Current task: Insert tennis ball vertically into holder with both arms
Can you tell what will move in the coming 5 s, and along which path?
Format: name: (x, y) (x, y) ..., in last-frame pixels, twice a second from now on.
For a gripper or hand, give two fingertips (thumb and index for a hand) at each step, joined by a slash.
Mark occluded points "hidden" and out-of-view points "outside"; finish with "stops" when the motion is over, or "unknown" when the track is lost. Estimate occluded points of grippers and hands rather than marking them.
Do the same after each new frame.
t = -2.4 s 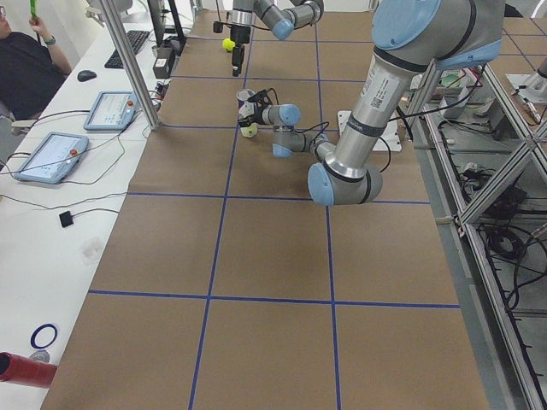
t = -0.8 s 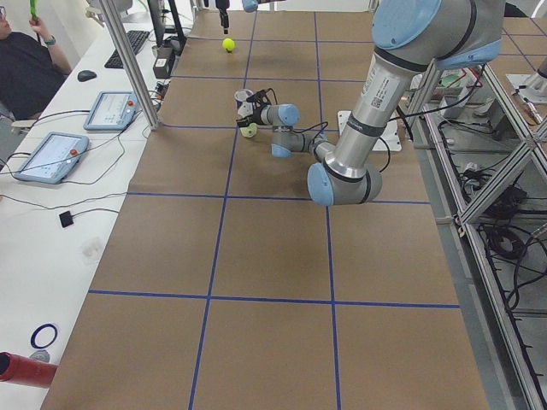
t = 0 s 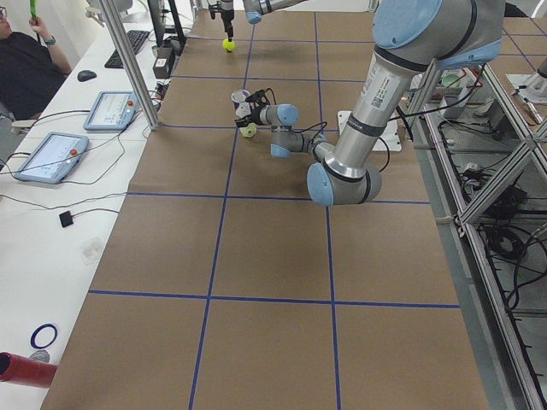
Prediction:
yellow tennis ball: (228, 44) (228, 44) (224, 43) (217, 41) (210, 40) (203, 50) (215, 57) (229, 66) (242, 78) (244, 82) (245, 84)
robot's right gripper: (231, 44)/(228, 35) (234, 50)/(230, 40) (233, 51)/(230, 41) (229, 49)/(226, 42) (212, 45)/(211, 39) (204, 56)/(207, 52) (215, 62)/(219, 60) (231, 70)/(234, 69) (242, 81)/(244, 79) (245, 87)/(247, 84) (245, 87)/(247, 85)

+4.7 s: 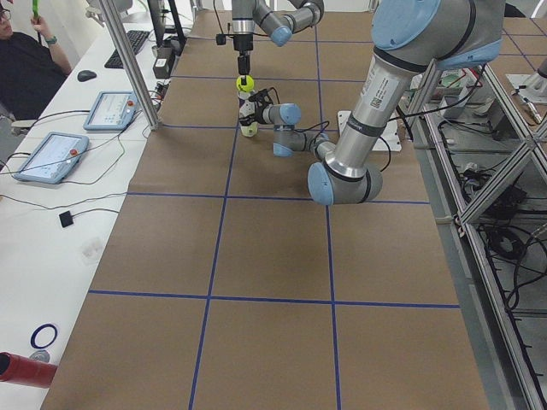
yellow tennis ball: (245, 84) (245, 84) (246, 100) (247, 110) stops
green-handled stick: (36, 13) (43, 12) (38, 18) (33, 24) (31, 30) (29, 35) (29, 39) (30, 41) (32, 43) (34, 45) (36, 46)
hand on the left: outside (47, 7)/(59, 13) (43, 22)/(52, 25) (42, 34)/(49, 36) (44, 41)/(52, 43) (47, 47)/(55, 49) (50, 52)/(58, 54) (54, 55)/(62, 57) (53, 54)/(60, 57) (50, 53)/(58, 54) (47, 52)/(55, 53)
hand on the right: (38, 17)/(32, 20) (41, 17)/(33, 20) (38, 18)/(31, 20) (35, 21)/(28, 22) (30, 26)/(23, 26) (26, 32)/(19, 30) (25, 36)/(17, 33) stops
robot's left gripper: (240, 120)/(254, 112) (241, 119)/(253, 112) (241, 120)/(253, 112) (241, 119)/(253, 112) (240, 120)/(254, 111) (243, 120)/(257, 111) (244, 125)/(259, 116) (248, 136)/(264, 127) (228, 153)/(244, 142) (211, 176)/(225, 163) (201, 204)/(214, 187)
robot's right gripper: (245, 87)/(247, 85) (245, 88)/(247, 85) (245, 86)/(248, 83) (245, 85)/(248, 82) (244, 84)/(247, 81) (243, 73)/(247, 71) (243, 66)/(247, 65) (240, 52)/(245, 52) (236, 21)/(241, 23) (234, 20)/(236, 18) (241, 18)/(240, 13)

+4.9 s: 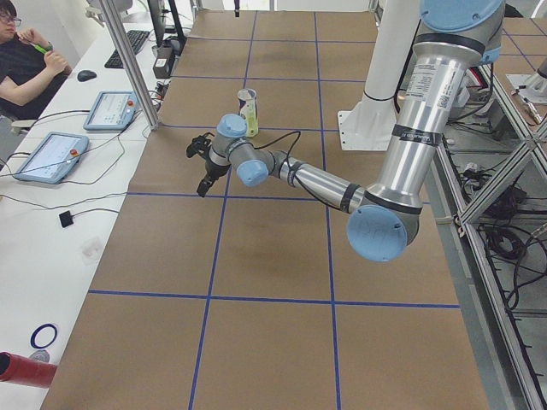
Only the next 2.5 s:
hand on the left: (48, 52)/(56, 53) (44, 53)/(52, 54) (41, 54)/(49, 55) (39, 55)/(47, 56) stops
robot's left gripper: (202, 194)/(215, 179) (203, 229)/(213, 207) (213, 265)/(223, 239) (223, 283)/(230, 256) (224, 297)/(228, 268) (224, 298)/(228, 268)
robot's right gripper: (238, 19)/(237, 15) (249, 15)/(247, 9) (256, 15)/(254, 8) (264, 14)/(263, 7) (265, 13)/(264, 7) (267, 12)/(267, 6)

